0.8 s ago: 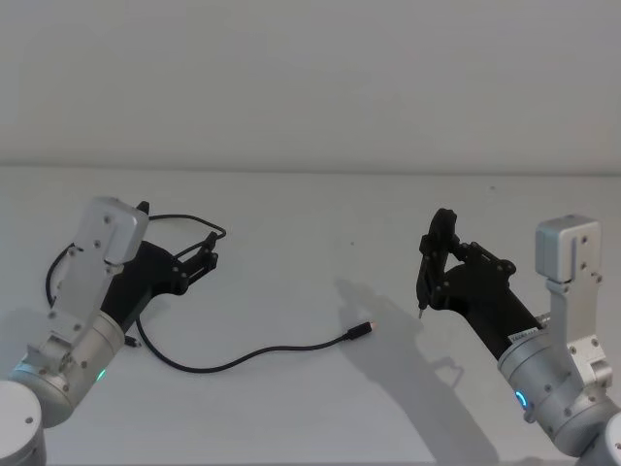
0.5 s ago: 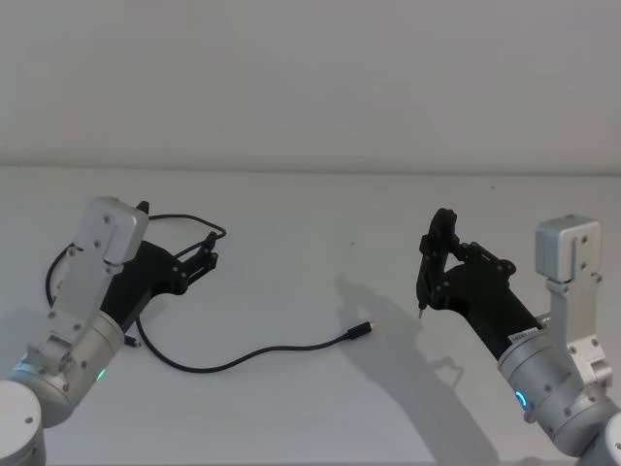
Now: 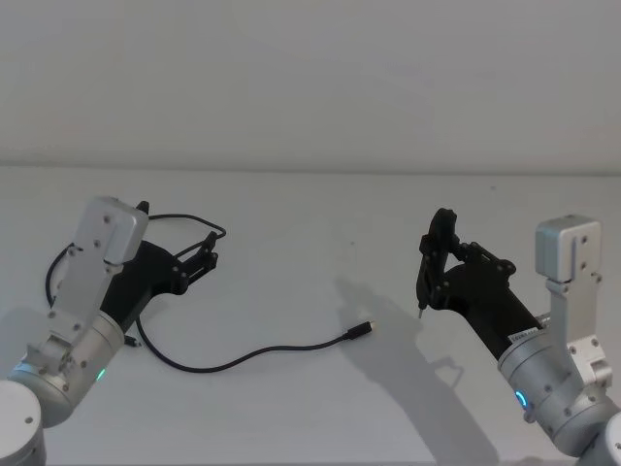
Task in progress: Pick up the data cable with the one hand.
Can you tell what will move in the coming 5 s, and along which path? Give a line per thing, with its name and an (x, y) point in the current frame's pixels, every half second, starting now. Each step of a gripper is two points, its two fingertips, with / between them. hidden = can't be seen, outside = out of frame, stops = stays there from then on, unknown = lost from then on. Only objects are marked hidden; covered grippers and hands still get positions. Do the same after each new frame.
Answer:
left gripper: (145, 203)/(213, 234) (170, 201)/(236, 235) (204, 217)/(259, 258) (235, 236)/(279, 283) (255, 264)/(288, 319) (266, 287)/(296, 340) (269, 306)/(299, 356) (271, 315)/(302, 363) (275, 323)/(302, 370) (279, 332)/(299, 370) (283, 343)/(292, 360)

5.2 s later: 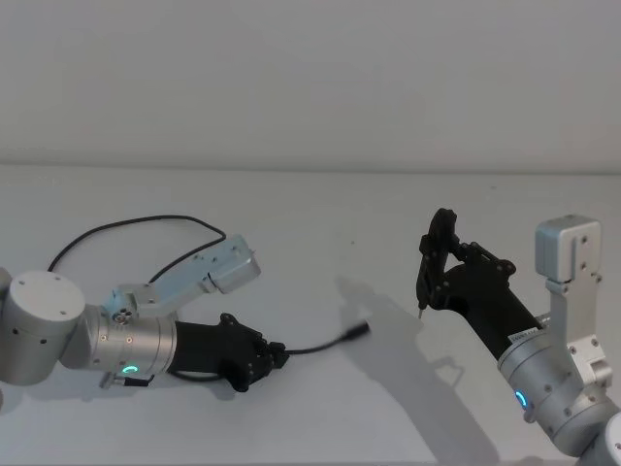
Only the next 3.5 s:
black data cable: (198, 298) (196, 297) (202, 286) (206, 277) (208, 272) stops
black voltage tester pen: (434, 259) (435, 257) (442, 218) (441, 194) (434, 189) (428, 193) stops
left gripper: (284, 349)/(288, 355) (285, 345)/(288, 351) (295, 320)/(298, 327) (302, 303)/(305, 311) (304, 296)/(307, 304) stops
right gripper: (427, 240)/(452, 241) (428, 237)/(453, 238) (437, 199)/(461, 201) (438, 173)/(461, 178) (431, 167)/(454, 173) (425, 170)/(448, 176) (423, 171)/(446, 177) (421, 172)/(443, 178)

